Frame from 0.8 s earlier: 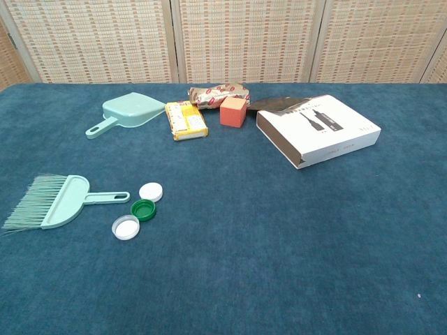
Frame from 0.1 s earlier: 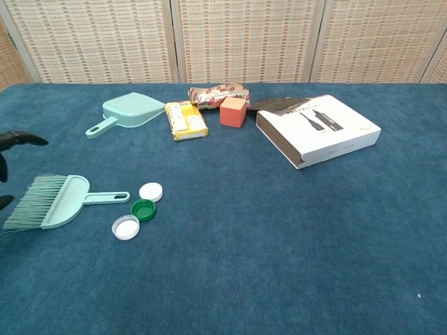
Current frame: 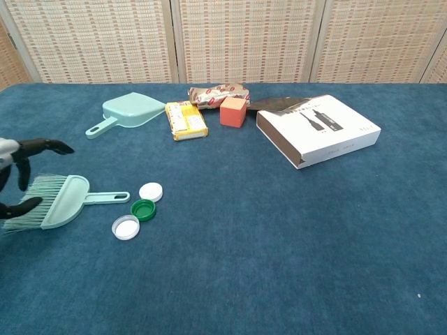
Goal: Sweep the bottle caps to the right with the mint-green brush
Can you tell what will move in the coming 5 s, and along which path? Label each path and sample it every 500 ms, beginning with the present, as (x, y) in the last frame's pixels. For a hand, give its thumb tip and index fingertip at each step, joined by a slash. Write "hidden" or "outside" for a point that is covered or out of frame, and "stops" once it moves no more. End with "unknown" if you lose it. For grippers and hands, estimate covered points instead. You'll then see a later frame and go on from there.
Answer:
mint-green brush: (61, 202) (61, 202) (61, 202) (58, 200) (73, 180) (96, 182) (122, 192) (162, 204) (169, 197) (165, 192) (197, 208)
white bottle cap: (151, 192) (151, 192) (151, 192) (151, 192) (151, 192) (151, 192) (153, 192) (164, 191) (171, 191) (183, 196) (219, 214)
green bottle cap: (143, 210) (143, 210) (143, 210) (143, 210) (143, 210) (143, 210) (145, 210) (176, 219) (196, 225) (198, 227) (205, 232)
translucent white bottle cap: (126, 228) (126, 228) (126, 228) (126, 228) (126, 228) (126, 228) (129, 229) (159, 241) (177, 249) (179, 251) (185, 255)
robot hand: (41, 200)/(73, 151) (89, 207)/(110, 174) (94, 212)/(110, 187) (89, 203)/(99, 190) (99, 172)/(108, 157) (106, 169)/(115, 155) (127, 178)/(137, 166) (167, 190)/(180, 180) (177, 183)/(188, 173) (177, 178)/(187, 168) (210, 199)/(223, 185)

